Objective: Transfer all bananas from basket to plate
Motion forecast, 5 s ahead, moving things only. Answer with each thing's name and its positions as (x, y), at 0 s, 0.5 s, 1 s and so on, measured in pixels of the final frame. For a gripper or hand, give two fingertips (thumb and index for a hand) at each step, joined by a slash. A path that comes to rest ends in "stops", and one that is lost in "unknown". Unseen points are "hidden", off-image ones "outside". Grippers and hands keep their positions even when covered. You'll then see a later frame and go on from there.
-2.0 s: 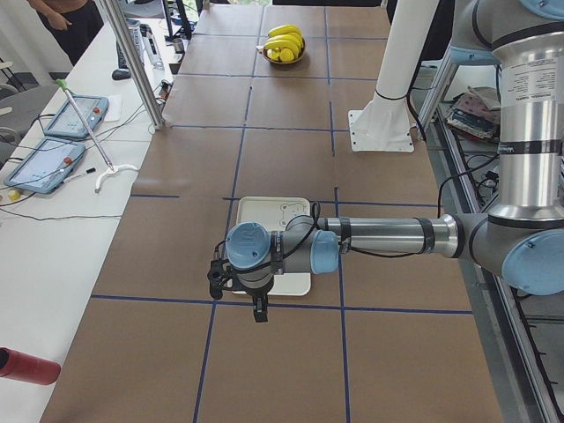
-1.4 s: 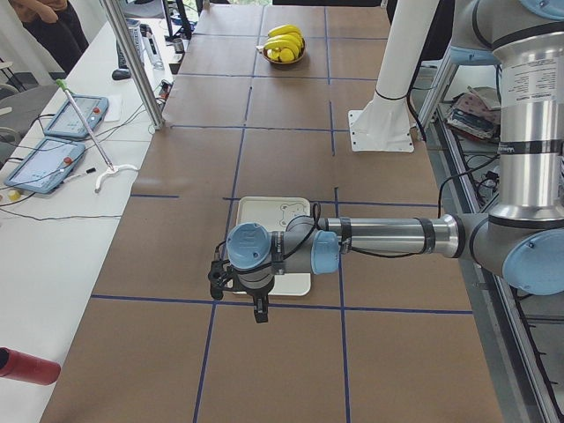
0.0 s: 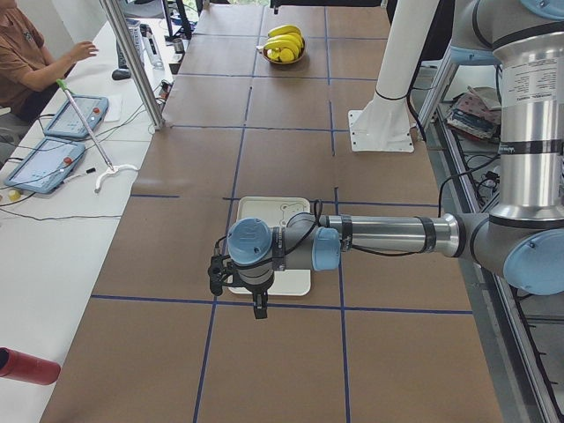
yellow banana: (285, 31) (285, 31) (285, 31) (285, 31) (285, 30) (285, 30) (287, 26) (291, 21) (295, 16) (290, 17) (279, 25)
person's nearer hand (left in image): (92, 47)/(99, 49) (104, 55)/(112, 59) (117, 64)/(124, 68) (123, 69)/(131, 73) stops
robot's left gripper: (263, 310)/(262, 277) (264, 310)/(263, 277) (265, 311)/(263, 278) (265, 310)/(263, 277) (265, 310)/(263, 278) (265, 310)/(263, 277) (263, 309)/(262, 277) (262, 308)/(261, 275) (262, 308)/(261, 275) (261, 305)/(260, 272) (242, 281)/(245, 249)
robot's right gripper: (277, 15)/(273, 9) (284, 21)/(281, 16) (290, 28)/(287, 23) (292, 31)/(289, 25) (294, 32)/(291, 26) (294, 33)/(291, 28) (293, 29)/(292, 26) (299, 22)/(297, 19) (303, 18)/(301, 16) (306, 13)/(304, 11) (282, 29)/(280, 28)

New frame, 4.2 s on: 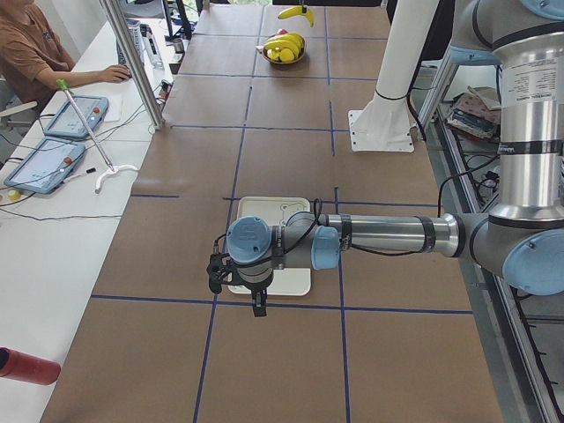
yellow banana: (297, 13) (284, 19) (280, 33) (281, 52) (283, 70) (284, 79) (285, 79) (285, 80) (285, 80) (283, 85) (279, 93)
robot's left gripper: (262, 307)/(261, 275) (256, 297)/(257, 265) (231, 261)/(234, 230) (225, 210)/(225, 182) (233, 160)/(231, 134) (248, 111)/(241, 86) (261, 87)/(255, 63) (270, 87)/(264, 63) (278, 88)/(272, 66) (278, 85)/(275, 72) (277, 84)/(274, 74)
robot's right gripper: (305, 14)/(303, 13) (297, 16)/(295, 15) (276, 43)/(274, 41) (277, 61)/(276, 60) (288, 78)/(288, 78) (294, 84)/(293, 84) stops

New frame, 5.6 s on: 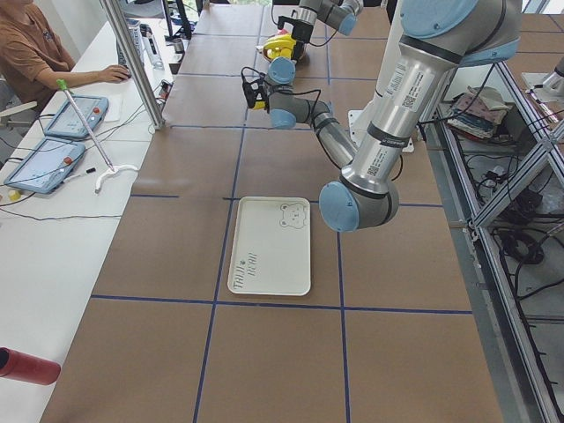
yellow banana: (273, 104) (264, 157) (255, 210) (252, 244) (257, 256) (261, 267) stops
robot's left gripper: (266, 108)/(264, 99) (262, 151)/(260, 142) (245, 217)/(243, 209) (241, 253)/(239, 244) (249, 264)/(246, 255) (256, 268)/(252, 254) (256, 260)/(250, 241) (242, 223)/(237, 202) (240, 216)/(235, 194) stops
robot's right gripper: (292, 72)/(291, 73) (285, 68)/(285, 67) (280, 63)/(282, 61) (280, 63)/(281, 61) (280, 63)/(281, 61) (280, 63)/(282, 61) (277, 59)/(279, 56) (275, 43)/(275, 36) (278, 31)/(277, 24) (288, 31)/(287, 24) (290, 35)/(288, 29)

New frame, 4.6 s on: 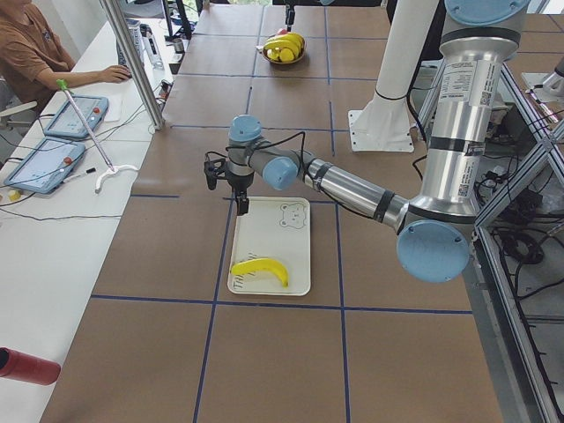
person's farther hand (right in image): outside outside outside outside outside outside outside outside outside (76, 60)/(80, 58) (101, 38)/(107, 37)
robot's right gripper: (289, 32)/(288, 25) (290, 36)/(289, 30) (290, 38)/(289, 33) (292, 42)/(290, 37) (292, 42)/(291, 37) (292, 42)/(291, 38) (292, 42)/(291, 38) (293, 42)/(291, 38) (292, 42)/(291, 38) (292, 38)/(291, 35) (293, 26)/(293, 24)

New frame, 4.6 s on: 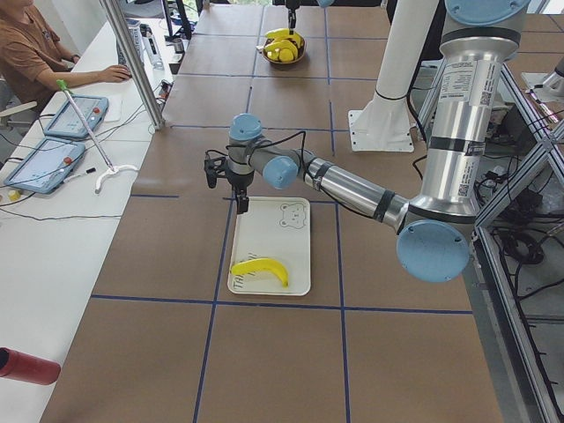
yellow banana: (284, 35) (285, 26) (276, 30) (265, 43) (273, 59) (281, 75) (287, 85) stops
person's nearer hand (left in image): (123, 70)/(131, 74) (123, 68)/(130, 72) (112, 54)/(121, 58) (98, 37)/(110, 40) (101, 39)/(112, 43) (104, 42)/(113, 45) stops
person's farther hand (right in image): (76, 60)/(80, 58) (112, 29)/(118, 29) (116, 18)/(123, 17) (102, 21)/(109, 19) (105, 28)/(112, 25) (109, 34)/(115, 31) (111, 38)/(116, 35) stops
robot's left gripper: (240, 213)/(235, 191) (240, 212)/(236, 191) (239, 194)/(236, 173) (248, 144)/(245, 123) (255, 115)/(250, 91) (266, 99)/(262, 76) (279, 93)/(276, 71) (284, 93)/(281, 71) (283, 94)/(281, 73) (283, 88)/(282, 79) (282, 89)/(281, 80)
robot's right gripper: (292, 35)/(291, 32) (294, 23)/(294, 21) (284, 26)/(283, 25) (273, 47)/(272, 46) (280, 69)/(279, 68) (292, 83)/(291, 82) (297, 85)/(295, 85) stops

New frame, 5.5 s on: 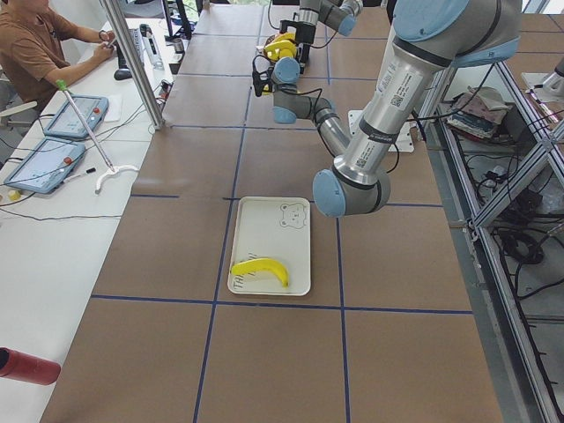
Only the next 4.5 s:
yellow banana: (283, 89) (276, 123) (270, 157) (264, 190) (263, 215) (261, 241) (261, 249) stops
robot's left gripper: (276, 94)/(274, 85) (262, 114)/(261, 105) (255, 150)/(253, 142) (261, 202)/(258, 195) (260, 237)/(258, 229) (257, 249)/(255, 241) (255, 252)/(251, 236) (249, 232)/(245, 212) (251, 198)/(250, 177) (250, 179)/(248, 158)
robot's right gripper: (300, 75)/(296, 76) (305, 65)/(300, 67) (301, 61)/(298, 61) (298, 62)/(295, 61) (298, 63)/(295, 62) (298, 62)/(295, 62) (298, 61)/(295, 61) (291, 55)/(290, 54) (288, 50)/(288, 45) (289, 44)/(287, 37)

